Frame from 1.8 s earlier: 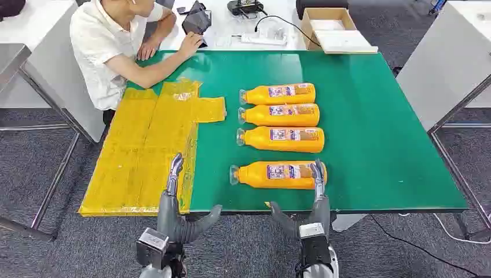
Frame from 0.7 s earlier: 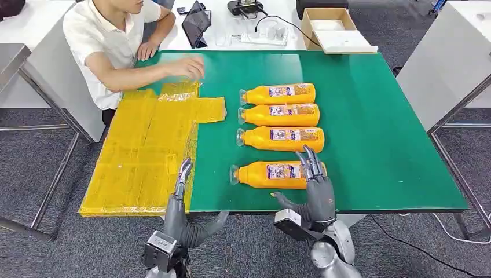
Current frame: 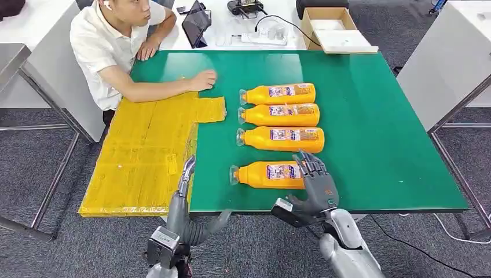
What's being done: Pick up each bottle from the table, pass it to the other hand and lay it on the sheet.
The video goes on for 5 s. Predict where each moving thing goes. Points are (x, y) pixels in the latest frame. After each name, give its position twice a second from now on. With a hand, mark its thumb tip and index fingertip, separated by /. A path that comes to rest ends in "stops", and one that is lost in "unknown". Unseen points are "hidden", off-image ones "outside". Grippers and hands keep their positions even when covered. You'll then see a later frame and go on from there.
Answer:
orange detergent bottle: (280, 174) (280, 174) (280, 173) (280, 173) (281, 173) (281, 176) (268, 179) (240, 185) (211, 191) (192, 197) (187, 194)
left robot hand: (229, 211)/(194, 157) (230, 211)/(196, 156) (232, 211)/(197, 156) (233, 211)/(200, 156) (237, 210)/(206, 155) (235, 208)/(204, 154) (222, 199)/(186, 153) (221, 206)/(192, 159) (220, 213)/(198, 165) (219, 210)/(199, 160) (209, 209)/(201, 170)
right robot hand: (287, 196)/(294, 155) (288, 193)/(292, 153) (289, 191)/(291, 152) (291, 188)/(290, 151) (297, 185)/(296, 156) (298, 188)/(299, 162) (288, 197)/(285, 167) (262, 209)/(257, 172) (235, 221)/(229, 178) (215, 231)/(209, 184) (204, 233)/(198, 172)

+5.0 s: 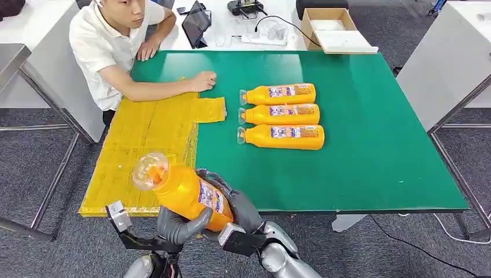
orange detergent bottle: (187, 194) (180, 201) (167, 180) (155, 158) (143, 159) (151, 162) stops
orange detergent bottle: (282, 137) (282, 137) (282, 137) (282, 137) (282, 137) (282, 137) (282, 137) (283, 137) (286, 159) (287, 168) (287, 169)
left robot hand: (209, 209)/(201, 170) (197, 219)/(185, 176) (180, 198)/(165, 156) (163, 177)/(146, 137) (166, 170)/(153, 141) (169, 177)/(160, 139) (177, 179)/(167, 140) (178, 170)/(157, 134) (185, 161)/(140, 123) (204, 181)/(159, 143) (213, 190)/(170, 151)
right robot hand: (204, 233)/(198, 172) (203, 245)/(213, 184) (249, 228)/(264, 171) (295, 211)/(315, 157) (288, 207)/(302, 156) (279, 212)/(293, 161) (274, 213)/(289, 164) (274, 214)/(289, 166) (270, 216)/(289, 169) (265, 216)/(282, 170) (290, 206)/(294, 164)
seated person's right hand: (210, 80)/(216, 78) (210, 80)/(216, 78) (210, 80)/(216, 78) (210, 80)/(216, 78) (210, 80)/(216, 78) (211, 81)/(217, 79) (211, 82)/(217, 80) (230, 113)/(235, 117) (244, 155)/(247, 165) (240, 157)/(238, 168) (185, 151)/(181, 170)
bystander's hand: outside outside outside (489, 154)/(483, 150) (481, 160)/(429, 160) (486, 163)/(450, 162) outside outside outside outside outside

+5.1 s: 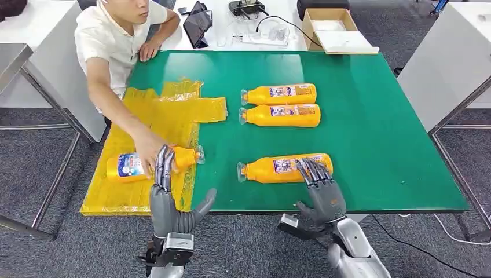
orange detergent bottle: (153, 163) (169, 114) (178, 84) stops
orange detergent bottle: (287, 169) (286, 167) (285, 166) (285, 164) (285, 162) (275, 169) (263, 167) (259, 164) (237, 174) (215, 183) (193, 193)
left robot hand: (214, 190)/(172, 151) (220, 191)/(179, 151) (228, 194)/(190, 152) (238, 200)/(205, 153) (248, 205)/(221, 154) (238, 201)/(207, 154) (224, 198)/(193, 157) (223, 203)/(196, 157) (223, 206)/(199, 163) (222, 208)/(203, 169) (222, 210)/(206, 175)
right robot hand: (297, 203)/(297, 163) (296, 192)/(300, 153) (296, 183)/(302, 148) (299, 179)/(302, 148) (301, 175)/(302, 148) (292, 187)/(292, 156) (279, 192)/(286, 157) (269, 190)/(281, 157) (249, 205)/(260, 165) (229, 219)/(239, 174) (209, 234)/(219, 183)
seated person's right hand: (172, 150)/(167, 170) (190, 106)/(182, 120) (201, 84)/(193, 93) (202, 96)/(200, 102) (203, 108)/(207, 111) stops

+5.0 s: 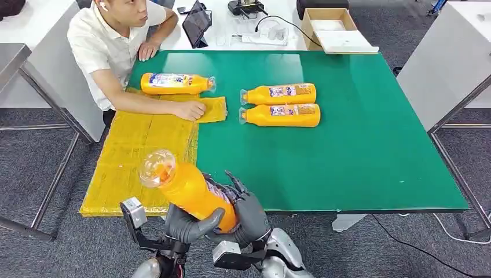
orange detergent bottle: (193, 193) (181, 183) (179, 169) (176, 160) (172, 158) (174, 158) (177, 159) (178, 159) (178, 159) (172, 140) (170, 115)
orange detergent bottle: (281, 115) (281, 115) (281, 115) (281, 115) (281, 116) (283, 118) (284, 119) (285, 131) (284, 156) (284, 171) (285, 169)
left robot hand: (222, 210)/(206, 175) (200, 199)/(176, 167) (191, 183)/(175, 153) (186, 172)/(178, 144) (185, 167)/(174, 138) (193, 165)/(177, 128) (202, 163)/(180, 118) (201, 165)/(173, 113) (187, 173)/(152, 116) (176, 178)/(135, 119) (177, 178)/(136, 117)
right robot hand: (209, 234)/(219, 183) (222, 245)/(240, 175) (231, 244)/(249, 166) (231, 240)/(244, 164) (228, 238)/(240, 165) (230, 237)/(241, 167) (231, 235)/(242, 169) (243, 226)/(255, 166) (271, 205)/(288, 158) (292, 192)/(308, 152) (299, 184)/(313, 148)
seated person's right hand: (202, 105)/(206, 109) (202, 105)/(206, 109) (202, 105)/(206, 109) (202, 105)/(206, 109) (209, 107)/(212, 111) (226, 110)/(229, 117) (244, 114)/(245, 123) (246, 123)/(247, 133) (224, 139)/(226, 152) (200, 133)/(204, 146) (180, 127)/(183, 136)

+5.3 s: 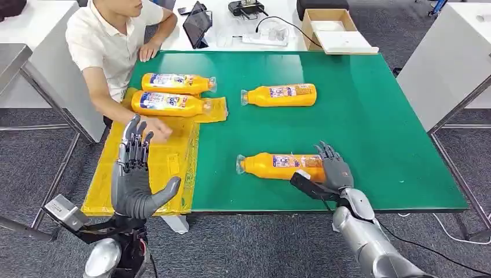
orange detergent bottle: (285, 167) (281, 167) (276, 167) (271, 154) (247, 161) (210, 179) (202, 186) (193, 194) (180, 192) (152, 178) (149, 163)
left robot hand: (178, 178)/(138, 116) (184, 177)/(147, 122) (190, 177)/(157, 129) (191, 191)/(158, 149) (198, 200)/(166, 163) (204, 206)/(176, 174) (203, 202)/(180, 167) (203, 198)/(184, 160) (196, 194)/(171, 162) (174, 180)/(137, 158) (172, 170)/(160, 136)
right robot hand: (303, 179)/(316, 146) (301, 181)/(310, 150) (300, 184)/(304, 155) (291, 180)/(305, 149) (270, 188)/(283, 152) (238, 207)/(245, 164) (220, 225)/(229, 174) (202, 244)/(212, 185) (223, 241)/(229, 181) (265, 227)/(272, 172) (280, 217)/(292, 164)
seated person's right hand: (168, 129)/(172, 134) (172, 129)/(176, 133) (176, 128)/(180, 133) (175, 128)/(179, 133) (175, 128)/(179, 133) (175, 128)/(179, 133) (175, 128)/(179, 133) (175, 128)/(179, 133) (174, 127)/(178, 132) (168, 120)/(172, 124) (145, 94)/(148, 99)

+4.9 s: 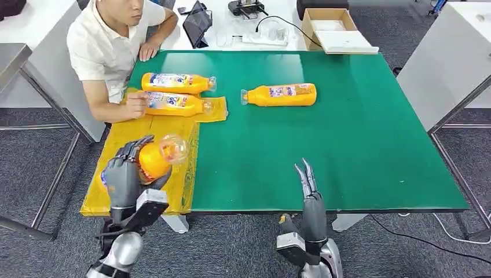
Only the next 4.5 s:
orange detergent bottle: (144, 163) (166, 163) (161, 164) (159, 165) (161, 165) (162, 165) (163, 158) (164, 140) (164, 122) (163, 121)
orange detergent bottle: (280, 94) (280, 94) (280, 94) (280, 94) (280, 103) (278, 144) (277, 169) stops
left robot hand: (169, 170)/(153, 136) (186, 170)/(189, 138) (187, 171)/(186, 141) (191, 173)/(184, 137) (198, 177)/(182, 134) (177, 174)/(136, 125) (168, 173)/(113, 121) (176, 177)/(123, 122) (185, 180)/(134, 124) (188, 178)/(139, 124)
right robot hand: (282, 218)/(296, 165) (270, 212)/(277, 160) (257, 212)/(261, 163) (257, 210)/(261, 164) (260, 213)/(266, 169) (267, 215)/(277, 172) (273, 211)/(285, 170) (279, 196)/(291, 160) (285, 180)/(296, 149) (286, 183)/(294, 149)
seated person's right hand: (146, 94)/(149, 99) (142, 93)/(145, 98) (145, 95)/(148, 100) (162, 98)/(166, 103) (236, 97)/(243, 101) (240, 136)/(241, 143) (233, 152)/(231, 162) (208, 133)/(208, 146) (183, 114)/(185, 130) (164, 132)/(168, 144)
bystander's hand: outside (489, 131)/(465, 132) (485, 143)/(447, 146) outside outside outside outside outside outside outside

